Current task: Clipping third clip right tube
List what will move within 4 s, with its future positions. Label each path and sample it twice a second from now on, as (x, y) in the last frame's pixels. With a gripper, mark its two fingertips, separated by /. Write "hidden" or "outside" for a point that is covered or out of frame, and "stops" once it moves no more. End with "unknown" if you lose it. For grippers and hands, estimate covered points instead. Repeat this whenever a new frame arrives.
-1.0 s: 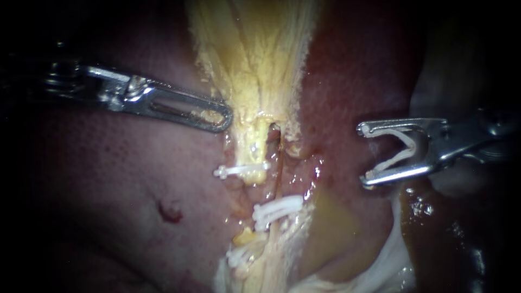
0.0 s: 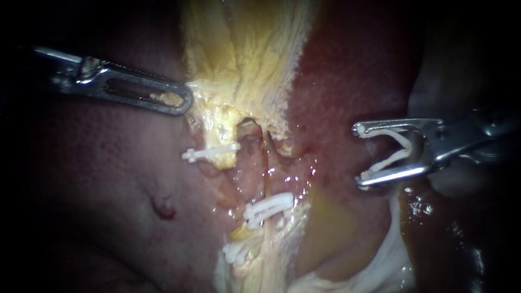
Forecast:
white surgical clip: (386, 151) (344, 157) (308, 161) (294, 160) (280, 159) (274, 159) (275, 160) (275, 163) (275, 158)
right gripper: (354, 129)/(358, 183) (316, 135)/(317, 184) (283, 140)/(281, 184) (267, 141)/(267, 182) (252, 142)/(253, 180) (242, 142)/(248, 180) (240, 145)/(250, 183) (241, 153)/(248, 181) (243, 154)/(246, 169)

